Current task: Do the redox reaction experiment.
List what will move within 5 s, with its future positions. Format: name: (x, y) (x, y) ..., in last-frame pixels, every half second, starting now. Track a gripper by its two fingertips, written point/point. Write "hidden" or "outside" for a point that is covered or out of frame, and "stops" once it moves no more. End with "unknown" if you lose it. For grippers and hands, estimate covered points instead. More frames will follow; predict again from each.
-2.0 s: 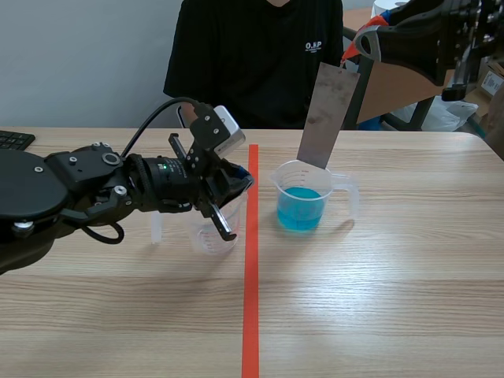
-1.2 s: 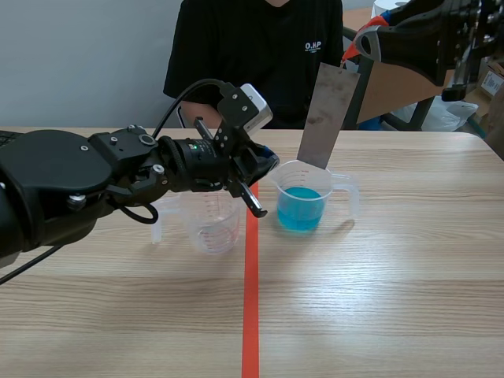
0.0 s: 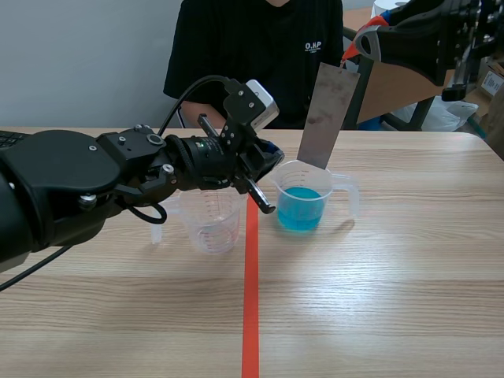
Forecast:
metal plate with red clip: (330, 110) (330, 110) (330, 110) (329, 110) (328, 109) (298, 105) (243, 89) (228, 102) (212, 115) (205, 132) (209, 157)
robot's left gripper: (277, 150)/(277, 150) (277, 150)/(277, 150) (243, 170)/(243, 170) (95, 208)/(95, 208) outside outside stops
robot's right gripper: (363, 42)/(364, 40) (363, 42)/(364, 40) (363, 42)/(364, 40) (363, 42)/(364, 40) (361, 42)/(361, 41) (322, 33)/(323, 32) (262, 13)/(263, 12) (217, 37)/(218, 36) (212, 52)/(212, 51) (214, 68)/(215, 67) (213, 100)/(214, 99)

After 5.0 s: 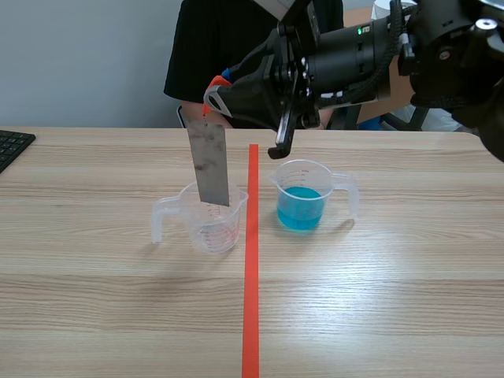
metal plate with red clip: (209, 157) (217, 187) (210, 203) (204, 220) stops
robot's left gripper: outside outside outside outside outside outside outside/(23, 293) outside/(64, 211) (12, 148)/(83, 200) stops
robot's right gripper: (213, 100)/(214, 99) (221, 141)/(221, 139) (210, 158)/(217, 143) (155, 180)/(187, 129) (138, 106)/(182, 60) (279, 133)/(319, 99) (338, 197)/(383, 147) (353, 245)/(407, 179) (359, 235)/(414, 171) stops

